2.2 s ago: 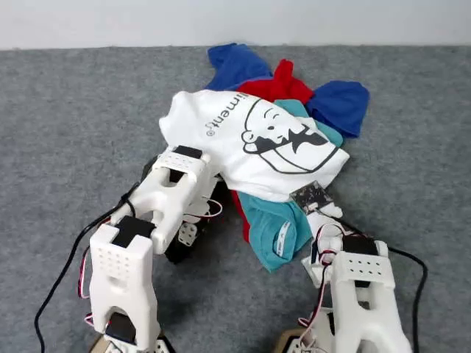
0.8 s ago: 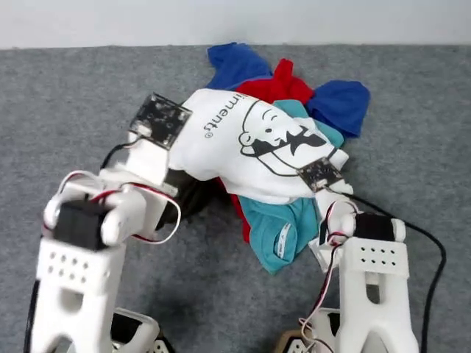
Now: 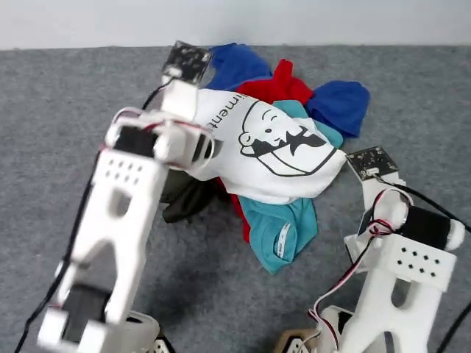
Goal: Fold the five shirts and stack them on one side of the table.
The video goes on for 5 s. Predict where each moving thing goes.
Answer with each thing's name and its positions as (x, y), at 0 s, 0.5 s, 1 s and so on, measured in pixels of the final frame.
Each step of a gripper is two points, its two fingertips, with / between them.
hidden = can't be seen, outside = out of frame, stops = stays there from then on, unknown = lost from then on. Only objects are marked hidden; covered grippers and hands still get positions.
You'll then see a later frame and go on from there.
white printed shirt: (252, 146) (263, 156) (248, 145) (170, 127) (39, 141) (50, 155) (53, 159) (53, 160) (53, 160) (53, 160) hidden
dark olive shirt: (188, 171) (188, 171) (188, 171) (188, 171) (188, 171) (188, 171) (188, 171) (184, 168) (149, 151) (54, 149) (54, 166)
red shirt: (258, 141) (259, 143) (256, 138) (255, 137) (255, 137) (255, 137) (255, 137) (254, 137) (249, 139) (240, 146) (240, 146)
left gripper: (180, 156)/(206, 162) (210, 158)/(241, 166) (207, 138)/(214, 141) (147, 94)/(155, 96) outside (0, 129)/(24, 116) (85, 164)/(104, 159) (167, 189)/(180, 192) (124, 146)/(130, 147) (6, 129)/(13, 125) (0, 160)/(11, 153)
right gripper: (364, 268)/(372, 268) (364, 268)/(372, 268) (362, 271)/(370, 270) (353, 283)/(361, 282) (353, 283)/(361, 282) (353, 283)/(361, 282) (353, 283)/(361, 282) (352, 285)/(359, 284) (347, 294)/(355, 293) stops

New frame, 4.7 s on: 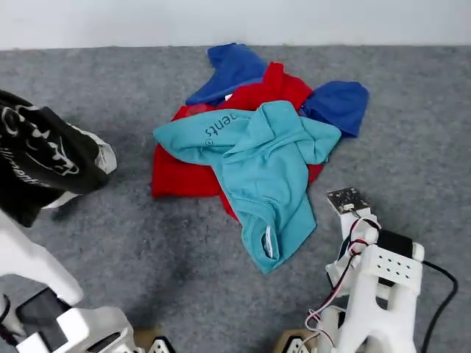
dark olive shirt: (40, 156) (63, 173) (60, 184) (60, 184) (60, 184) (60, 184) (63, 193) (63, 195) (63, 199) stops
teal shirt: (259, 169) (259, 169) (259, 169) (259, 169) (255, 168) (212, 136) (66, 141) (63, 162) (74, 163) stops
red shirt: (240, 146) (240, 146) (240, 146) (240, 146) (241, 145) (228, 134) (7, 121) (22, 176) (21, 184) (21, 185) (19, 190)
left gripper: outside (0, 160)/(11, 153) (114, 143)/(151, 140) (177, 153)/(210, 152) (179, 147)/(185, 148) (134, 101)/(141, 101) outside outside (9, 129)/(32, 107) (2, 108)/(21, 87) (68, 144)/(98, 128)
right gripper: (347, 294)/(355, 293) (347, 294)/(355, 293) (347, 294)/(355, 293) (347, 294)/(355, 293) (347, 294)/(355, 293) (347, 296)/(354, 294) (347, 296)/(354, 294) (347, 296)/(354, 294) (347, 296)/(354, 294) (353, 280)/(362, 279) (356, 188)/(373, 187)

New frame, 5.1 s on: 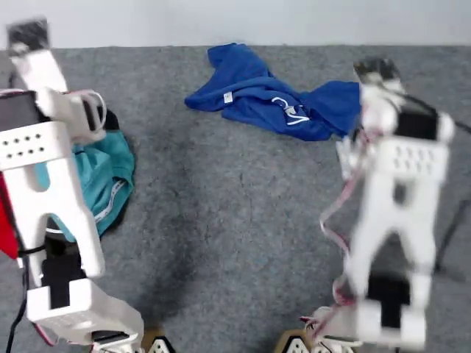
blue shirt: (276, 99) (276, 99) (276, 99) (277, 99) (277, 119) (278, 139) (281, 155) (282, 156) (283, 156) (283, 156) (268, 160)
left gripper: (85, 154)/(118, 140) (86, 156)/(119, 142) (87, 158)/(121, 144) (88, 160)/(123, 146) (118, 161)/(153, 150) (148, 161)/(182, 155) (176, 163)/(207, 160) (188, 163)/(217, 162) (195, 163)/(214, 162) (202, 163)/(208, 163) (167, 164)/(174, 165)
right gripper: (357, 165)/(375, 165) (349, 151)/(363, 151) (341, 136)/(351, 136) (333, 121)/(339, 121) (332, 165)/(339, 164) (332, 208)/(338, 206) (333, 243)/(339, 240) (333, 245)/(339, 242) (333, 246)/(339, 243) (333, 246)/(339, 243) (336, 251)/(342, 248)

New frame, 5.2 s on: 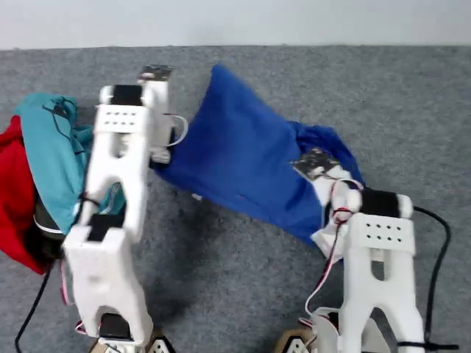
blue shirt: (262, 162) (263, 178) (269, 184) (274, 190) (274, 191) (275, 193) (275, 193) (276, 191) (278, 187) (281, 171) (278, 138)
left gripper: (153, 164)/(160, 165) (118, 197)/(138, 199) (149, 215)/(169, 220) (180, 232)/(199, 241) (182, 235)/(189, 238) (182, 235)/(188, 238) (182, 235)/(188, 238) (182, 234)/(188, 237) (184, 221)/(190, 224) (183, 177)/(190, 179) (156, 99)/(163, 102)
right gripper: (337, 253)/(344, 250) (346, 265)/(352, 262) (341, 279)/(348, 277) (336, 294)/(343, 291) (341, 294)/(351, 291) (349, 293)/(365, 291) (346, 297)/(362, 298) (348, 293)/(355, 293) (359, 274)/(366, 273) (379, 220)/(386, 219) (397, 125)/(405, 124)

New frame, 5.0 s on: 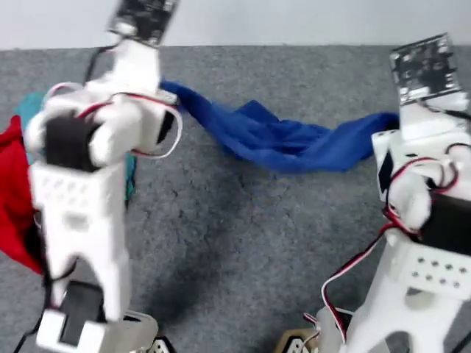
blue shirt: (278, 138) (275, 168) (271, 197) (268, 213) (267, 175) (270, 154) (262, 149) (259, 164) (258, 177) (257, 185) (256, 187)
left gripper: (156, 99)/(163, 102) (132, 104)/(143, 108) (109, 109)/(123, 114) (98, 107)/(114, 113) (138, 79)/(148, 81) (157, 61)/(165, 63) (154, 62)/(162, 63) (144, 100)/(151, 102) (140, 124)/(148, 126) (139, 150)/(146, 153) (138, 174)/(145, 177)
right gripper: (397, 125)/(405, 124) (424, 134)/(429, 134) (450, 143)/(452, 145) (461, 140)/(462, 142) (412, 87)/(419, 87) (392, 42)/(400, 42) (372, 49)/(380, 49) (364, 98)/(371, 98) (356, 162)/(364, 162) (347, 205)/(355, 204) (341, 225)/(349, 223)

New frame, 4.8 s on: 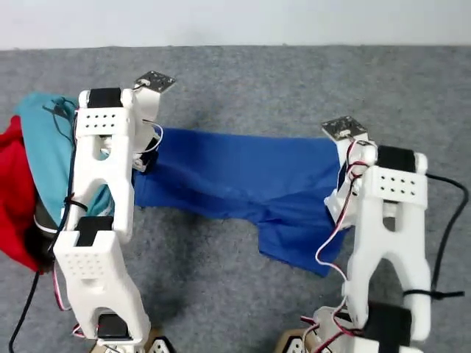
left gripper: (138, 170)/(146, 173) (137, 180)/(144, 182) (135, 191)/(144, 194) (131, 188)/(142, 193) (122, 186)/(132, 190) (119, 184)/(130, 189) (126, 188)/(138, 192) (135, 194)/(149, 199) stops
right gripper: (341, 222)/(349, 221) (341, 229)/(350, 227) (336, 244)/(350, 239) (331, 261)/(347, 254) (330, 263)/(346, 254) (343, 252)/(359, 246) (345, 253)/(356, 243) (333, 266)/(337, 248) (331, 263)/(333, 249) (330, 250)/(332, 243) (326, 223)/(330, 218)

